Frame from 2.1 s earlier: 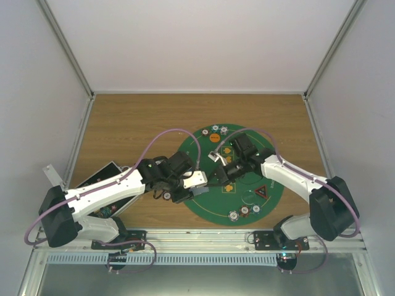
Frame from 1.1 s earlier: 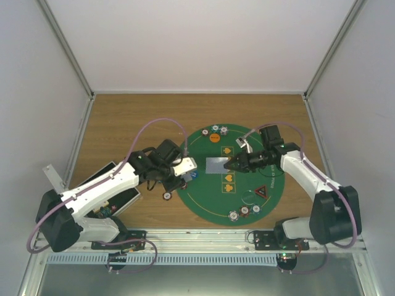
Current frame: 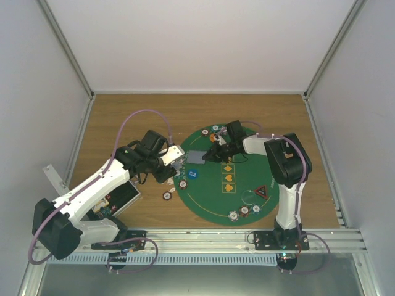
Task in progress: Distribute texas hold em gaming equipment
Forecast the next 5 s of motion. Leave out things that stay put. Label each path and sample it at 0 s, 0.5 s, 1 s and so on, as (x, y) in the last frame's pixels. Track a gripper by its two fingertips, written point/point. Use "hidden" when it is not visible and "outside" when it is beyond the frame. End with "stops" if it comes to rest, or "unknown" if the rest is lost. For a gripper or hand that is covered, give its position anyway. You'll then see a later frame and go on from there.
deck of blue-backed cards: (173, 164) (176, 167) (182, 172) (191, 180) stops
blue-backed playing card: (173, 164) (176, 167) (182, 172) (191, 180) (194, 183) (194, 184) (194, 184) (194, 183) (195, 183) (201, 178) (208, 173)
robot's left gripper: (168, 164)/(175, 174) (169, 164)/(176, 174) (176, 169)/(182, 179) (191, 179)/(195, 190) (193, 181)/(197, 193) (193, 182)/(197, 193) (193, 182)/(197, 193) (193, 182)/(197, 193) (192, 181)/(196, 193) stops
robot's right gripper: (203, 159)/(203, 159) (200, 160)/(202, 161) (207, 156)/(220, 161) (200, 170)/(209, 170) (194, 179)/(203, 179) (193, 180)/(200, 180) (197, 180)/(204, 179) (193, 180)/(199, 179) (195, 180)/(200, 179) (199, 178)/(201, 178) (202, 176)/(202, 176)

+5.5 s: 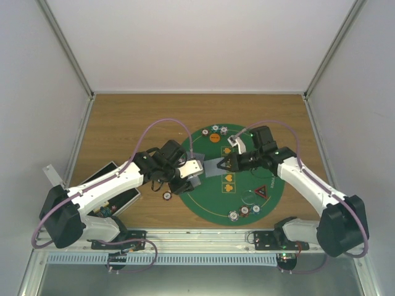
blue-backed playing card: (215, 167) (232, 154) (234, 143) (233, 138) (234, 138) (234, 138) hidden (234, 138) (234, 138) (234, 138) hidden
robot's right gripper: (218, 166)/(218, 166) (235, 154)/(235, 154) (235, 143)/(235, 143) (237, 138)/(237, 138) (235, 136)/(240, 137) (240, 135)/(254, 137) (203, 161)/(215, 160) (190, 173)/(201, 172) (188, 176)/(197, 174) (191, 174)/(199, 173) (195, 173)/(196, 172)

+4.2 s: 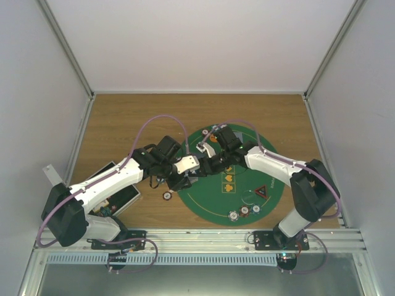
blue-backed playing card: (188, 178) (191, 176) (193, 175) (202, 170) (213, 176) (218, 192) (220, 200) (224, 199) stops
robot's right gripper: (189, 175)/(197, 173) (193, 173)/(199, 172) (196, 172)/(196, 172) (207, 166)/(207, 166) (218, 171)/(218, 171) (222, 192)/(222, 192) (223, 199)/(223, 199) (229, 195)/(229, 195) (227, 193)/(238, 189) (205, 176)/(221, 173) (192, 172)/(203, 172)

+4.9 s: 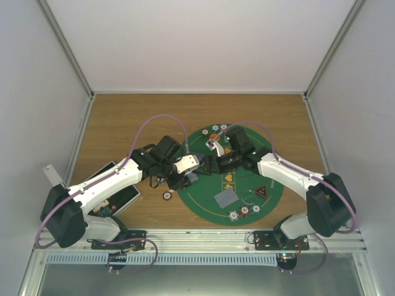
blue-backed playing card: (188, 176) (188, 176) (188, 176) (189, 176) (189, 175) (190, 175) (194, 172) (202, 166) (210, 160) (212, 157) (205, 156)
robot's right gripper: (193, 171)/(204, 171) (188, 172)/(199, 172) (191, 172)/(201, 171) (194, 172)/(202, 171) (194, 172)/(195, 172) (197, 171)/(197, 171) (197, 174)/(199, 174) (201, 174)/(201, 174) (219, 164)/(219, 164) (220, 160)/(220, 160) (204, 154)/(204, 154)

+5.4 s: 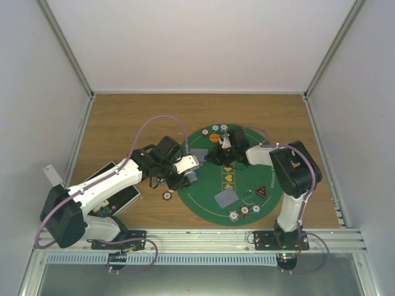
blue-backed playing card: (188, 176) (188, 176) (188, 176) (188, 176) (189, 176) (190, 175) (191, 174) (195, 169) (212, 157) (235, 146) (242, 138)
robot's right gripper: (205, 158)/(206, 159) (205, 151)/(218, 157) (199, 167)/(208, 168) (189, 172)/(198, 173) (189, 174)/(199, 173) (193, 173)/(201, 172) (196, 173)/(198, 173) (199, 171)/(199, 171) (219, 158)/(219, 158) (247, 149)/(247, 149) (248, 139)/(248, 139)

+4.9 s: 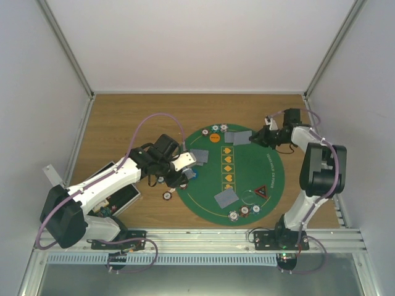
deck of blue-backed cards: (186, 173) (186, 173) (186, 173) (186, 173) (186, 174) (189, 176) (191, 178) stops
blue-backed playing card: (186, 173) (186, 173) (186, 173) (186, 173) (186, 174) (189, 176) (191, 178) (192, 179) stops
robot's left gripper: (182, 172)/(187, 182) (181, 171)/(187, 181) (181, 171)/(187, 181) (181, 171)/(187, 181) (184, 171)/(189, 181) (190, 177)/(195, 187) stops
robot's right gripper: (250, 139)/(250, 139) (246, 139)/(246, 139) (247, 141)/(247, 141) (245, 135)/(254, 142) (235, 126)/(249, 128) (210, 174)/(220, 175) (198, 173)/(205, 173) (193, 177)/(201, 177) (193, 177)/(201, 175) (197, 175)/(204, 174) (199, 174)/(202, 174)

